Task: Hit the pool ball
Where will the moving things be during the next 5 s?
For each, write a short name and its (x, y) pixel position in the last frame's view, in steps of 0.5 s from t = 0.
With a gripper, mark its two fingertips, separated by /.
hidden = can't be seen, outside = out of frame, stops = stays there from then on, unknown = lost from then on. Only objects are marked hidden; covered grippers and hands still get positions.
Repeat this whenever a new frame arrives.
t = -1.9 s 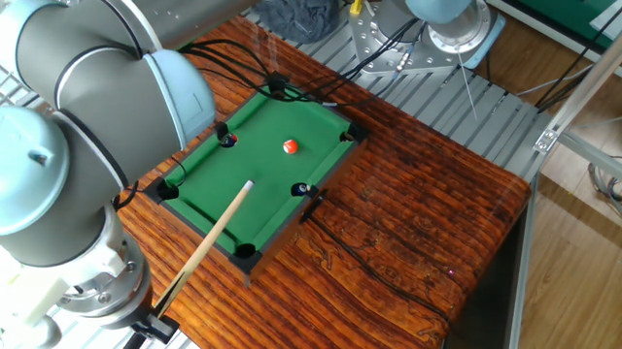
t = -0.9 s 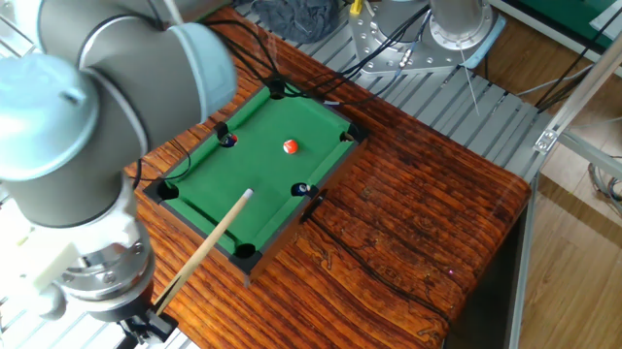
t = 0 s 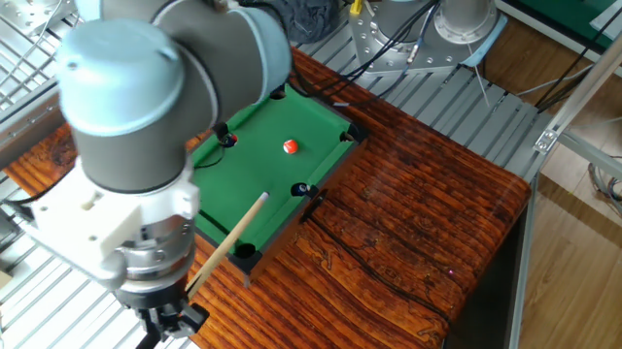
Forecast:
wooden pool cue with black handle: (192, 284) (196, 283) (201, 275) (209, 267) (216, 264) (221, 264) (227, 259) (230, 253) (231, 251) (231, 250) (225, 252)
gripper: (160, 328)/(159, 328) (167, 325)/(166, 324) (176, 314)/(175, 313) (186, 305)/(185, 305) (193, 302)/(192, 302) (200, 301)/(200, 301) (208, 296)/(208, 296) (212, 290)/(211, 289) (213, 288)/(212, 287) (212, 287)/(211, 286) (207, 289)/(206, 288)

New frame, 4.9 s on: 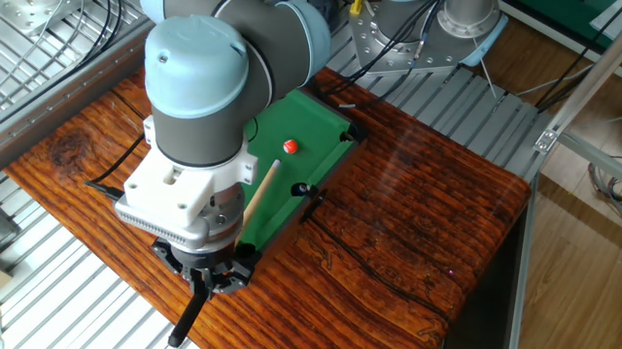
wooden pool cue with black handle: (225, 252) (225, 251) (225, 243) (224, 245) (222, 250) (226, 251) (230, 247) (233, 241) (234, 235) (241, 220) (251, 219)
orange and white pool ball: (291, 146) (291, 146) (291, 146) (291, 146) (291, 146) (291, 146) (291, 146) (291, 146) (291, 145) (294, 134) (294, 130)
gripper: (208, 288)/(207, 288) (208, 288)/(207, 288) (206, 278)/(205, 278) (203, 279)/(202, 278) (199, 283)/(198, 283) (203, 284)/(202, 283) (208, 280)/(207, 279) (212, 274)/(211, 273) (213, 267)/(213, 267) (220, 254)/(219, 254) (230, 249)/(229, 249)

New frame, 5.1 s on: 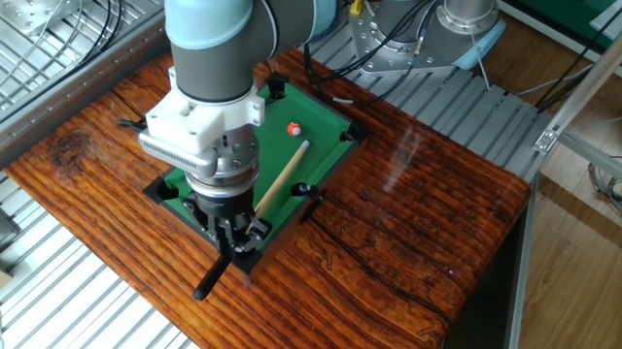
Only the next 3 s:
gripper: (232, 250)/(231, 250) (234, 252)/(233, 252) (230, 253)/(230, 253) (230, 254)/(224, 251) (238, 256)/(216, 245) (240, 255)/(214, 243) (230, 256)/(209, 245)

